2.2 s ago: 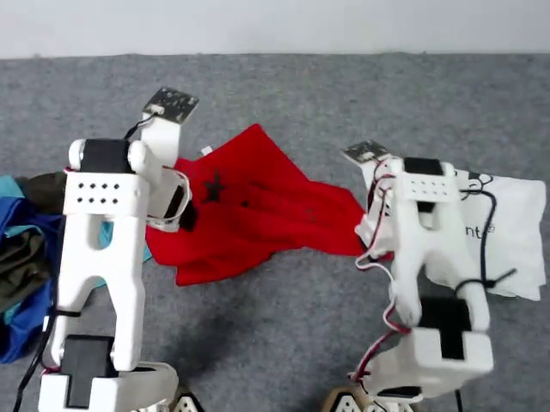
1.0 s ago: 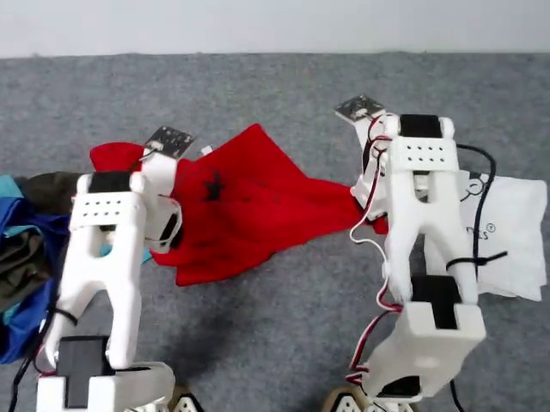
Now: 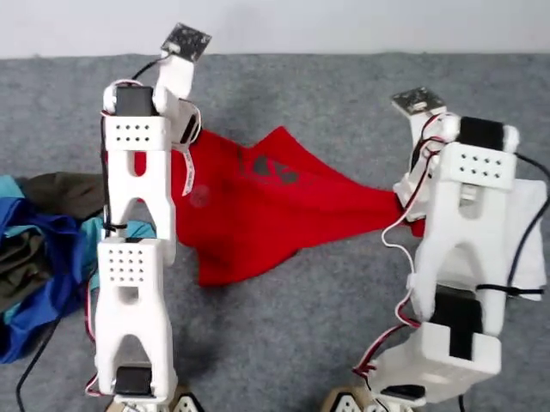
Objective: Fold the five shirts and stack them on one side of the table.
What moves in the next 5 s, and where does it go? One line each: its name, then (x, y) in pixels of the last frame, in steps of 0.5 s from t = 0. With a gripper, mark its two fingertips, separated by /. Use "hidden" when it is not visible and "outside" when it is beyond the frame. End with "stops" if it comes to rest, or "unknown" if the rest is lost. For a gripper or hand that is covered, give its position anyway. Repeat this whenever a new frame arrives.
red T-shirt: (245, 197) (246, 197) (246, 197) (247, 196) (254, 191) (272, 177) (291, 148) (265, 135) (239, 188) (252, 215) (268, 205)
left gripper: (177, 139)/(168, 137) (213, 179)/(183, 168) (217, 269)/(195, 256) (225, 283)/(205, 272) (218, 253)/(206, 247) (189, 193)/(182, 190) (132, 91)/(125, 89) (66, 48)/(57, 45) (20, 97)/(10, 97) (74, 82)/(63, 81) (142, 73)/(134, 71)
right gripper: (404, 215)/(411, 216) (404, 215)/(411, 217) (404, 216)/(410, 218) (404, 217)/(411, 219) (411, 209)/(418, 211) (430, 173)/(438, 175) (460, 101)/(469, 101) (483, 73)/(494, 73) (483, 137)/(498, 135) (442, 171)/(452, 170) (407, 140)/(414, 140)

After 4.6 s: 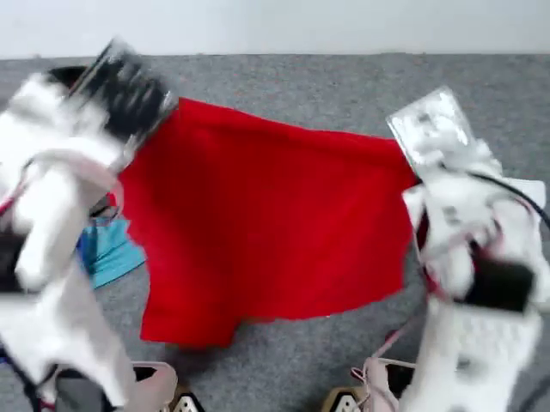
red T-shirt: (256, 219) (271, 202) (270, 187) (268, 209) (266, 230) (266, 236) (266, 238) (266, 240) (266, 242) (266, 240) (265, 237)
left gripper: (89, 76)/(79, 74) (155, 72)/(148, 70) (165, 64)/(158, 62) (160, 129)/(153, 127) (162, 206)/(155, 203) (160, 273)/(153, 269) (167, 302)/(159, 299) (174, 269)/(158, 267) (181, 223)/(159, 221) (184, 199)/(164, 198) (174, 190)/(156, 188)
right gripper: (431, 176)/(440, 176) (400, 130)/(407, 130) (390, 102)/(397, 102) (383, 141)/(390, 141) (387, 201)/(394, 201) (385, 237)/(392, 237) (384, 238)/(396, 237) (386, 213)/(402, 214) (385, 188)/(403, 191) (376, 193)/(393, 194) (383, 194)/(398, 195)

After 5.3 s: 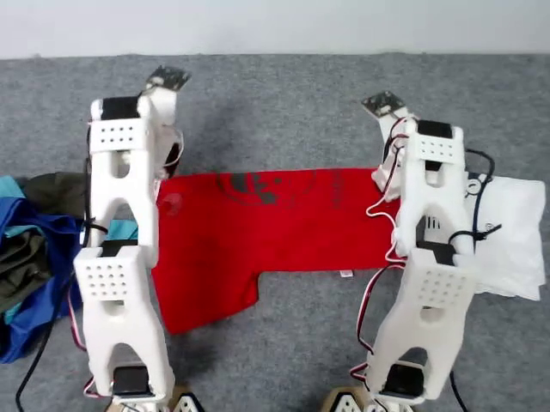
red T-shirt: (265, 236) (265, 236) (265, 236) (265, 236) (265, 237) (265, 237) (270, 226) (274, 220) stops
right gripper: (385, 191)/(400, 192) (311, 229)/(324, 227) (236, 268)/(247, 261) (190, 316)/(201, 300) (179, 331)/(190, 314) (183, 320)/(189, 312) (185, 271)/(190, 266) (209, 233)/(214, 228) (208, 231)/(216, 223) (213, 240)/(222, 231) (236, 233)/(243, 227)

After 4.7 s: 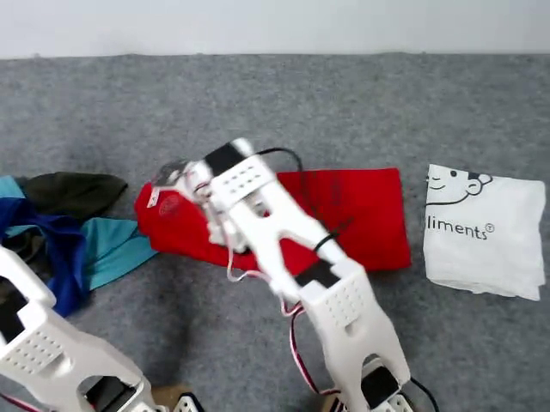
red T-shirt: (275, 220) (275, 220) (274, 221) (274, 222) (273, 222) (273, 222) (273, 222) (273, 222) (273, 222) (267, 222) (250, 222)
left gripper: outside outside outside outside outside outside (41, 240)/(26, 247) (44, 241)/(29, 248) (55, 235)/(40, 241) (53, 238)/(38, 244) (23, 257)/(9, 265)
right gripper: (237, 251)/(244, 244) (235, 221)/(242, 216) (180, 247)/(187, 241) (172, 248)/(178, 242) (163, 249)/(169, 243) (211, 196)/(218, 190) (289, 191)/(297, 187) (351, 201)/(370, 199) (374, 218)/(397, 218) (357, 213)/(373, 212) (307, 187)/(316, 184)

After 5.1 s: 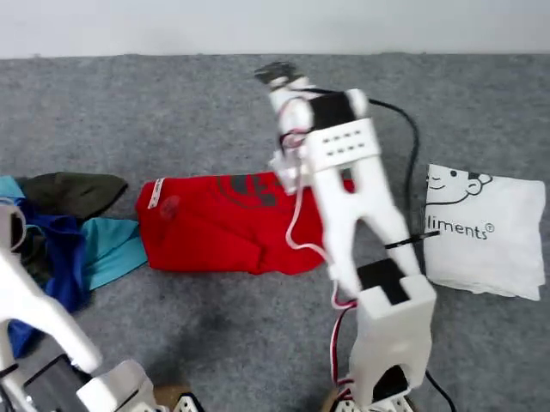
red T-shirt: (247, 222) (220, 219) (209, 215) (209, 219) (209, 223) (208, 227) (207, 231) (205, 235) (208, 233) (210, 228) (211, 227)
right gripper: (297, 182)/(304, 179) (222, 199)/(229, 194) (172, 203)/(179, 197) (198, 208)/(207, 202) (225, 213)/(235, 206) (221, 220)/(231, 213) (196, 229)/(205, 221) (171, 238)/(180, 230) (217, 209)/(225, 203) (244, 184)/(251, 179) (199, 215)/(206, 209)

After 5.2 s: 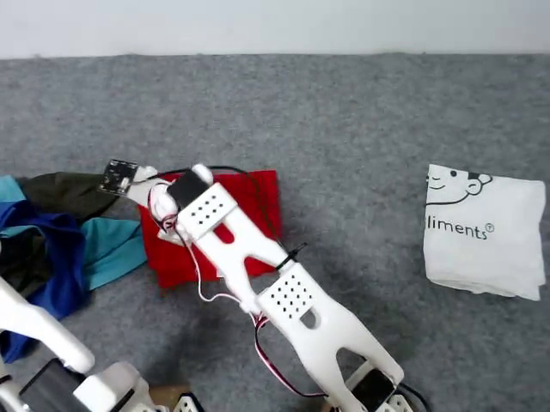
red T-shirt: (211, 227) (210, 226) (209, 225) (209, 226) (211, 227) (223, 233) (247, 226) (270, 219) (294, 211) stops
right gripper: (174, 237)/(180, 230) (193, 239)/(204, 230) (213, 241)/(228, 230) (232, 249)/(253, 236) (247, 266)/(278, 251) (270, 249)/(284, 244) (284, 227)/(300, 221) (298, 204)/(316, 198) (313, 182)/(332, 175) (312, 191)/(333, 186) (311, 199)/(334, 196)

